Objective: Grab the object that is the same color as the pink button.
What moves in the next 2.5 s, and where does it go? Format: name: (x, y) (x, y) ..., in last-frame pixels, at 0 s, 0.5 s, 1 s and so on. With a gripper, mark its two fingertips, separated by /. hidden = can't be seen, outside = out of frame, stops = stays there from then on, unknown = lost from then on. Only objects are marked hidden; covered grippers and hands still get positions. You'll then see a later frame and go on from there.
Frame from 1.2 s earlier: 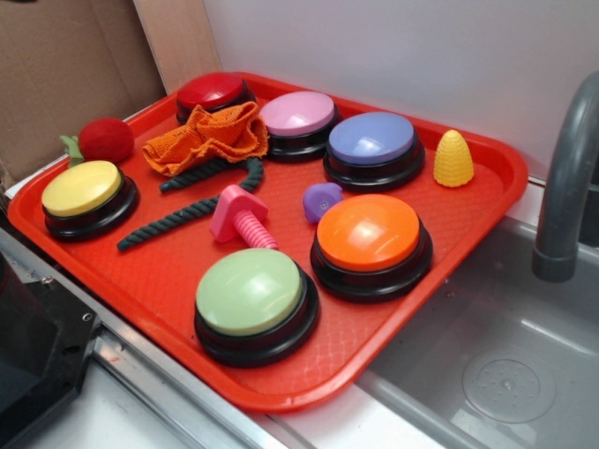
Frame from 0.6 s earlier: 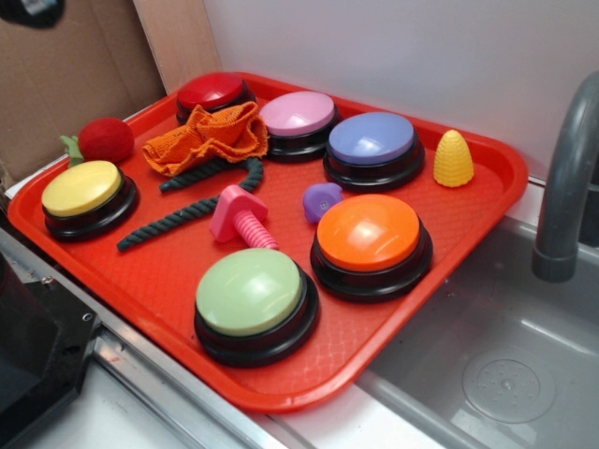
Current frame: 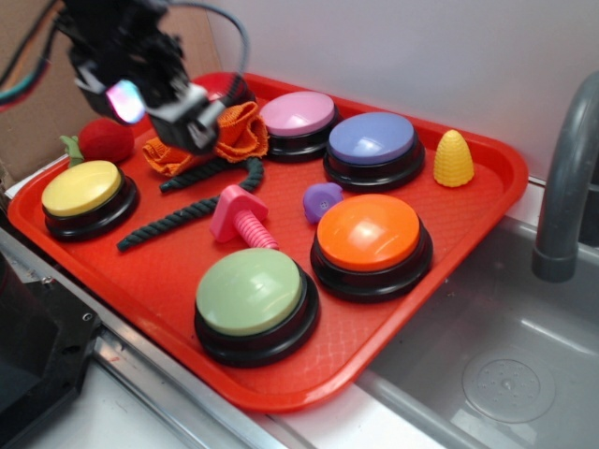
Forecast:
pink toy bolt: (241, 219) (241, 219) (234, 221) (220, 225) (207, 209) (191, 163)
robot's right gripper: (136, 124)/(194, 143) (204, 179)/(263, 201) (221, 202)/(277, 226) (230, 212)/(263, 225) (224, 216)/(249, 227) (205, 161)/(231, 171)

